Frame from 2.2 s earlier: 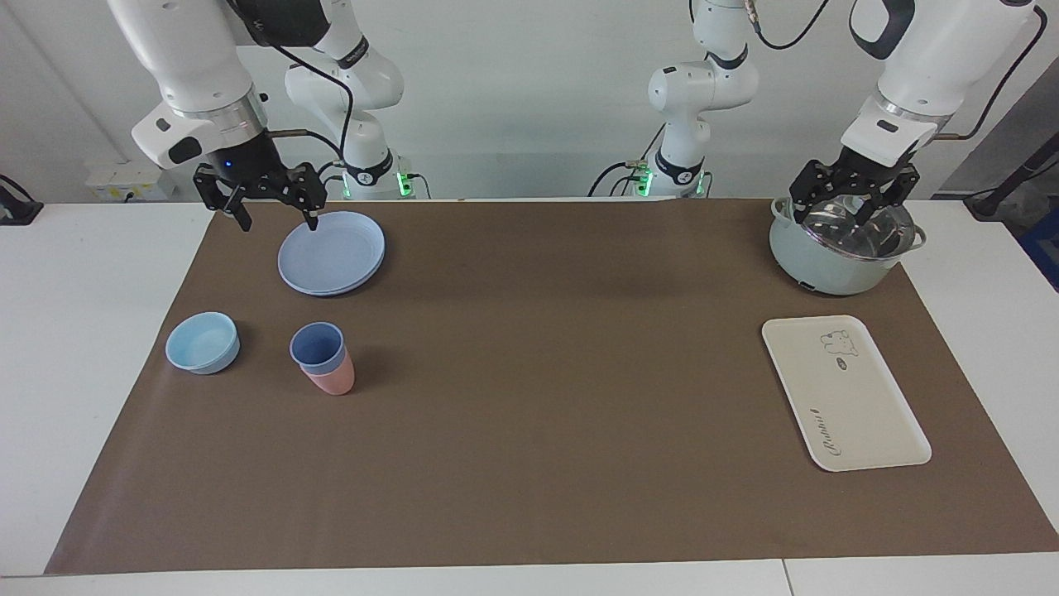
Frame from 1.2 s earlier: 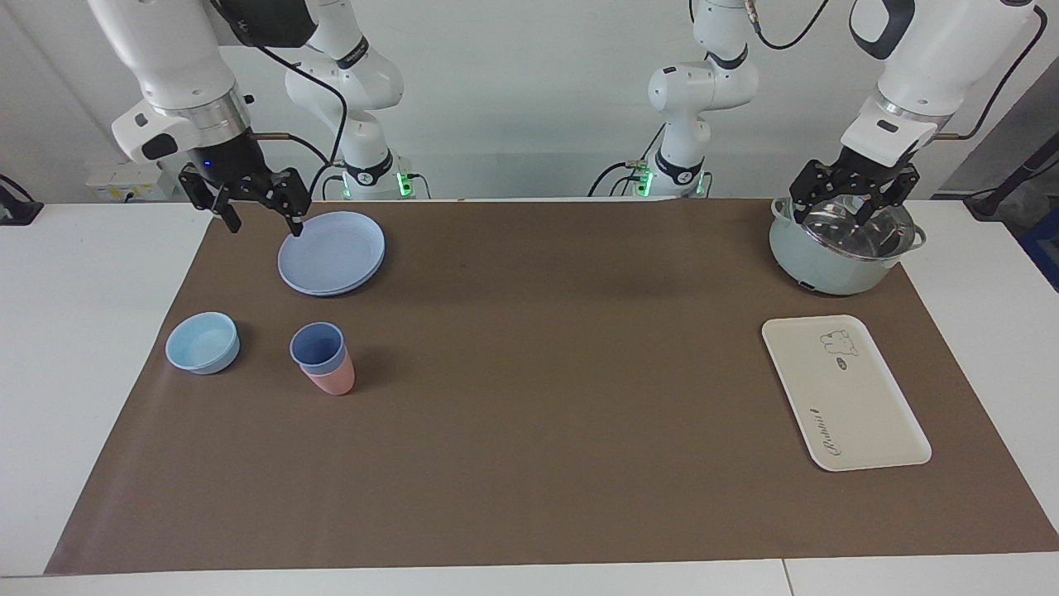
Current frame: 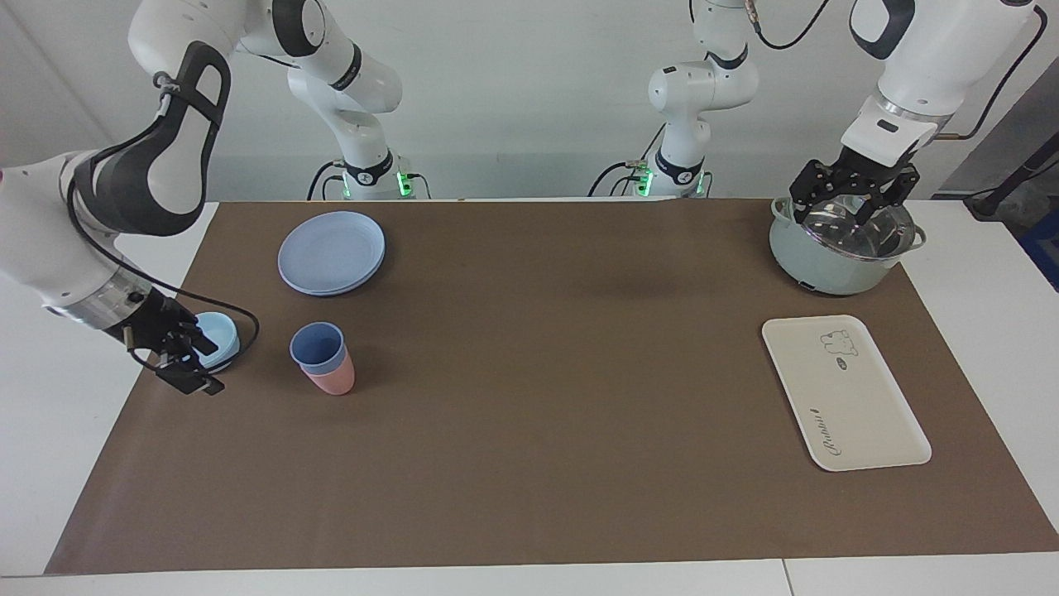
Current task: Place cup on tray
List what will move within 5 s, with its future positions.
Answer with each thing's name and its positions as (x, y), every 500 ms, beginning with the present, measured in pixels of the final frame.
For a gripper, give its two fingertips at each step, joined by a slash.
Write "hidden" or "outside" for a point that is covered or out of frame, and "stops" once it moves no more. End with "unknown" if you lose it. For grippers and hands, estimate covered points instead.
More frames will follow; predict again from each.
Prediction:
blue cup: (323, 354) (323, 354) (324, 354) (328, 352) (331, 349) (336, 347) (359, 338) (423, 323) (512, 306) (544, 287) (543, 283)
pink cup: (328, 366) (328, 366) (329, 366) (333, 363) (336, 361) (341, 359) (364, 352) (424, 339) (507, 324) (537, 307) (536, 304)
robot's left gripper: (802, 219)/(859, 220) (802, 219)/(859, 220) (806, 219)/(863, 218) (793, 221)/(849, 221) (798, 220)/(854, 220) (798, 220)/(854, 220) (798, 220)/(854, 220) (765, 226)/(819, 224) (636, 235)/(673, 226) (601, 260)/(627, 252) (573, 255)/(601, 251)
robot's right gripper: (212, 353)/(218, 389) (251, 380)/(249, 418) (303, 378)/(301, 416) (321, 364)/(319, 402) (327, 350)/(327, 387) (343, 350)/(338, 386) (374, 348)/(373, 379) (427, 325)/(429, 358) (508, 317)/(508, 350) (534, 300)/(535, 332) (535, 298)/(536, 331)

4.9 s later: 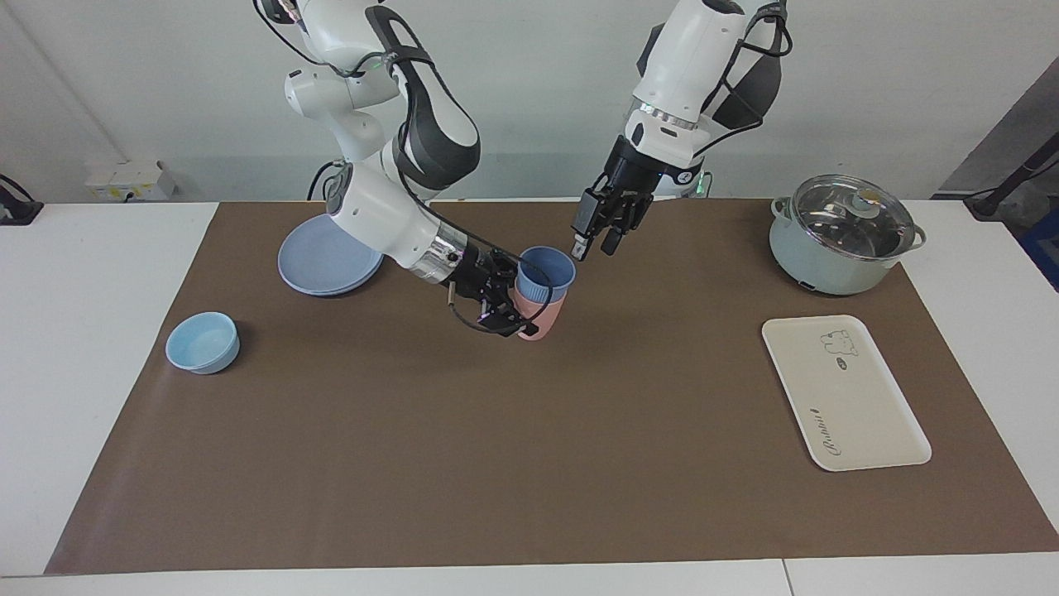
blue cup: (543, 283) (545, 279) (556, 267) (624, 262) (748, 284) (840, 343) (846, 359) (836, 364) stops
pink cup: (536, 305) (537, 303) (536, 303) (503, 312) (426, 333) (342, 349) (306, 366) (296, 374) (298, 376) (293, 378) (290, 379)
robot's left gripper: (578, 256)/(604, 251) (557, 273)/(577, 269) (568, 261)/(570, 260) (644, 230)/(646, 229) (767, 270)/(770, 269) (871, 340)/(873, 339) (873, 357)/(875, 356) (852, 361)/(867, 358) (846, 312)/(895, 309) (750, 269)/(803, 275) (760, 232)/(817, 237)
robot's right gripper: (534, 298)/(535, 331) (536, 295)/(536, 328) (533, 297)/(533, 330) (522, 304)/(519, 338) (438, 326)/(425, 364) (351, 341)/(335, 378) (319, 360)/(304, 395) (312, 366)/(296, 401) (315, 368)/(299, 403) (305, 369)/(287, 405) (278, 365)/(258, 404)

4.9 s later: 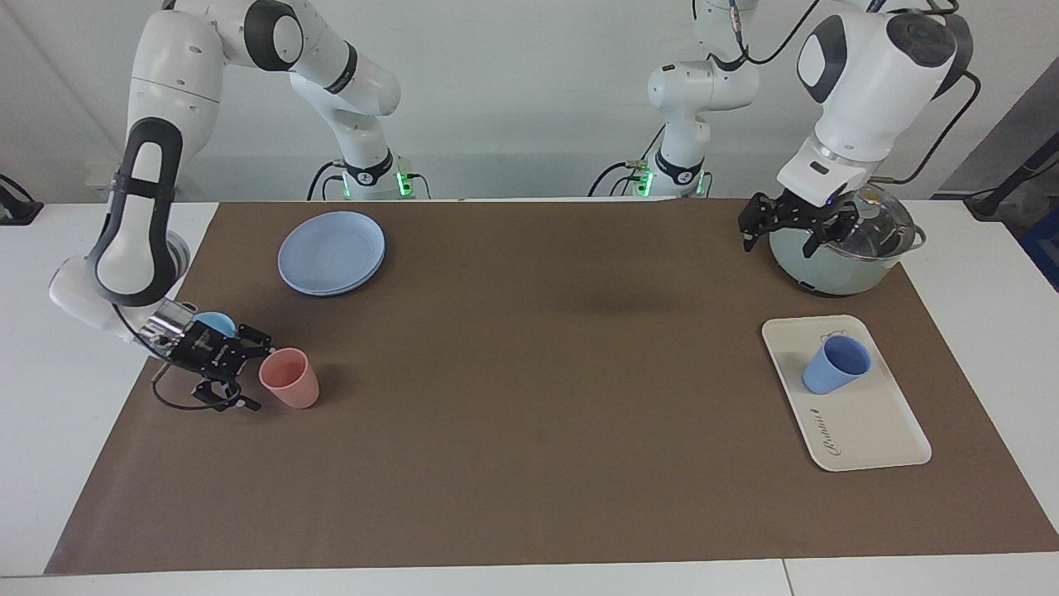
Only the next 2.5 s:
robot's left gripper: (750, 248)/(805, 253) (777, 209)/(835, 214) (768, 217)/(823, 222) (775, 217)/(830, 220) stops
robot's right gripper: (284, 368)/(261, 407) (241, 353)/(234, 388) (209, 328)/(223, 358) (256, 297)/(295, 316) (300, 266)/(351, 275) (285, 248)/(341, 254)

